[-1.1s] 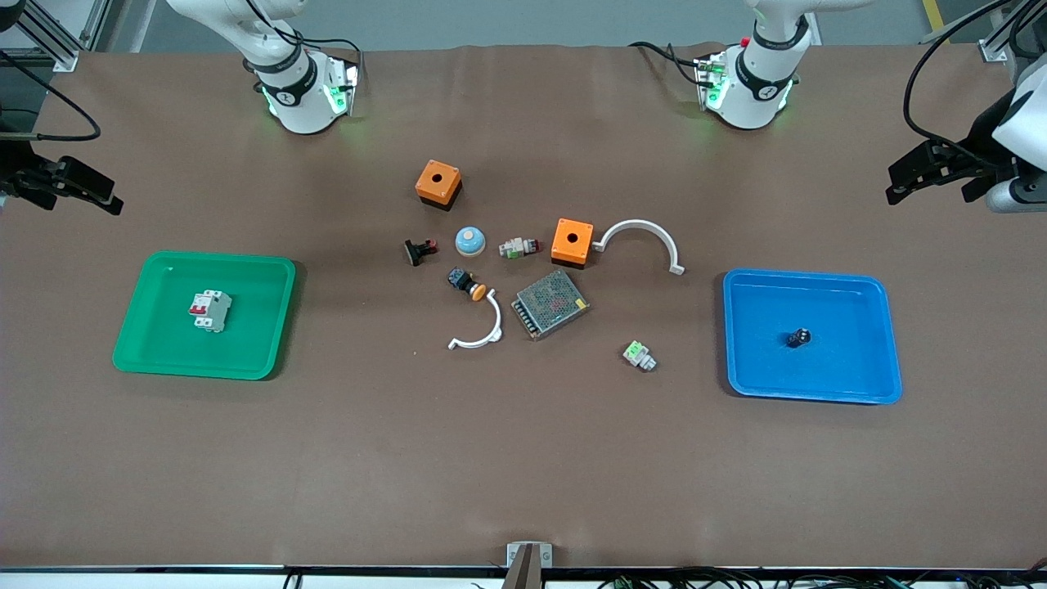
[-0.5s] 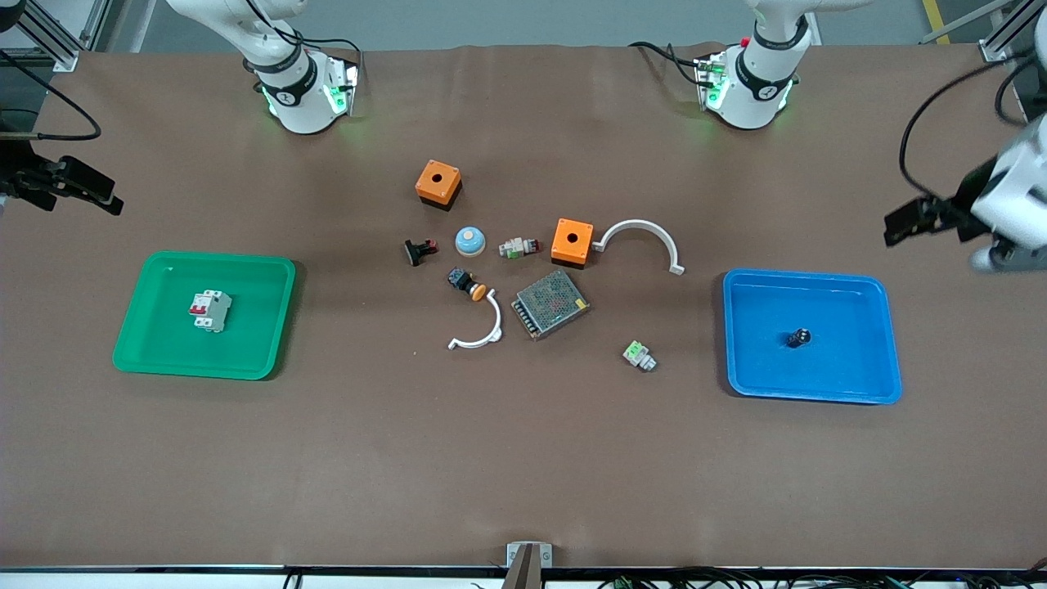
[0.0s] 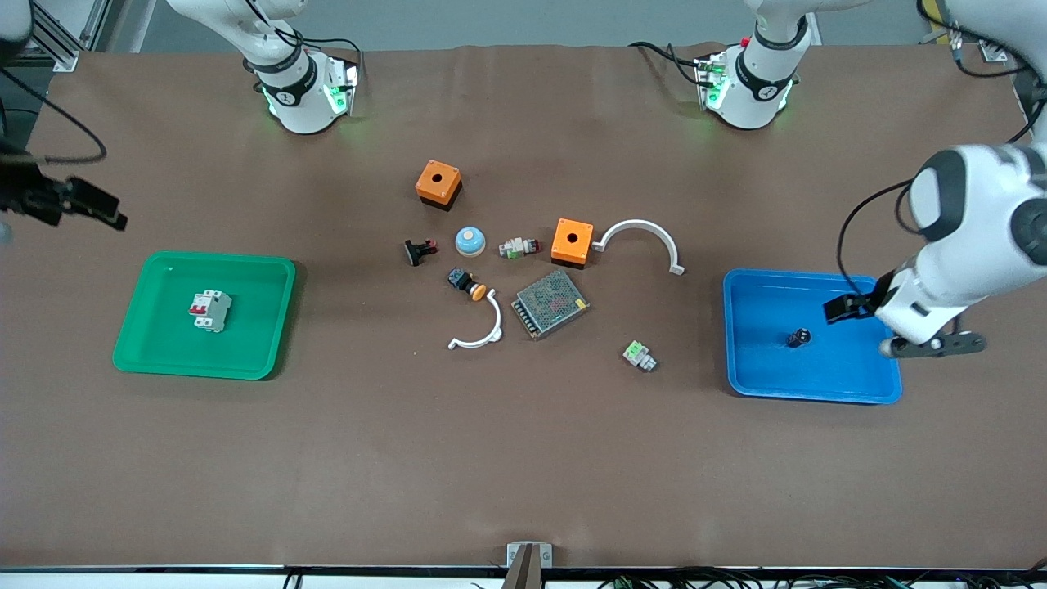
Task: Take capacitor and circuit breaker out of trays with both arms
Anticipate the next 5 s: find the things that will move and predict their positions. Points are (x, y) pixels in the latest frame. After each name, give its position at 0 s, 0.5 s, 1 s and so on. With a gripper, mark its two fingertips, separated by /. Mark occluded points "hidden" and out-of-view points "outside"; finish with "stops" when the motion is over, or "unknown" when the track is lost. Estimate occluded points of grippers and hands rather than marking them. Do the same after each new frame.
white and red circuit breaker: (209, 309) (209, 309) (209, 309) (209, 309) (221, 310) (288, 315) (355, 319) (409, 322) (418, 322) (427, 322) (429, 322)
small black capacitor: (798, 337) (798, 337) (798, 337) (793, 337) (755, 335) (706, 326) (657, 317) (626, 312) (630, 308) stops
robot's left gripper: (829, 320)/(881, 316) (792, 335)/(833, 331) (783, 343)/(816, 339) (787, 342)/(802, 340) (741, 338)/(756, 335) (659, 313)/(674, 308) (628, 308)/(642, 303) (619, 323)/(653, 310) (653, 352)/(694, 334) (740, 367)/(790, 346) (811, 326)/(871, 308)
robot's right gripper: (62, 222)/(122, 226) (98, 291)/(150, 298) (147, 306)/(191, 311) (182, 308)/(223, 312) (202, 310)/(223, 312) (216, 313)/(233, 314) (349, 311)/(367, 313) (411, 315)/(428, 318) (422, 320)/(440, 323) (397, 328)/(439, 339) (277, 339)/(325, 347)

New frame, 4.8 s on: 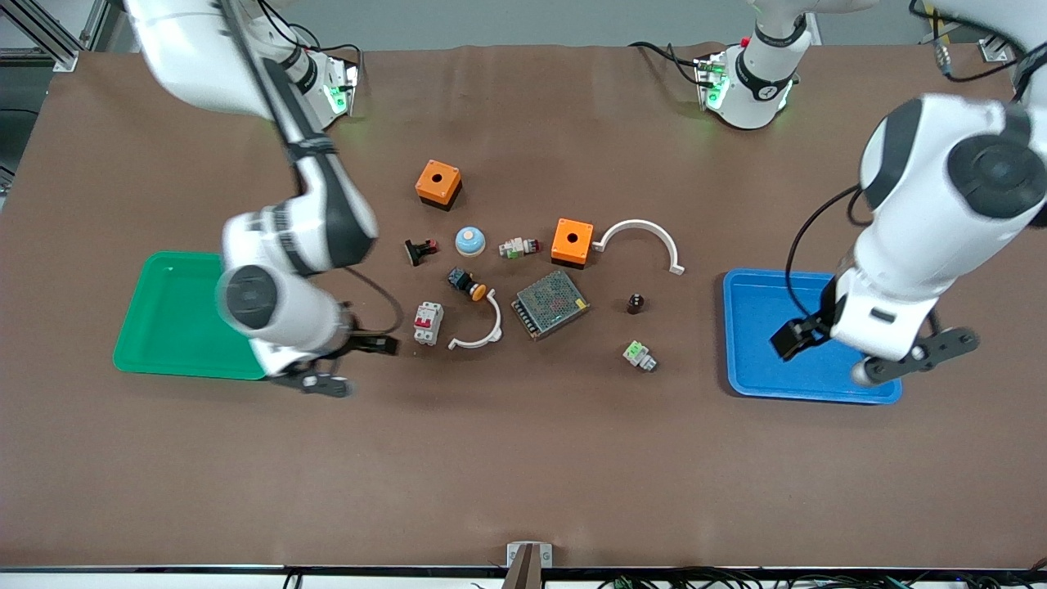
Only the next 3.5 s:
robot's left gripper: (787, 353)/(844, 333) (876, 282)/(943, 272) (901, 208)/(973, 203) (907, 186)/(978, 180) (899, 185)/(970, 180) stops
robot's right gripper: (340, 340)/(386, 349) (168, 316)/(221, 320) (75, 301)/(131, 308) (65, 290)/(122, 297) (54, 246)/(113, 250) (47, 214)/(107, 218) (45, 206)/(106, 210) (45, 205)/(106, 208)

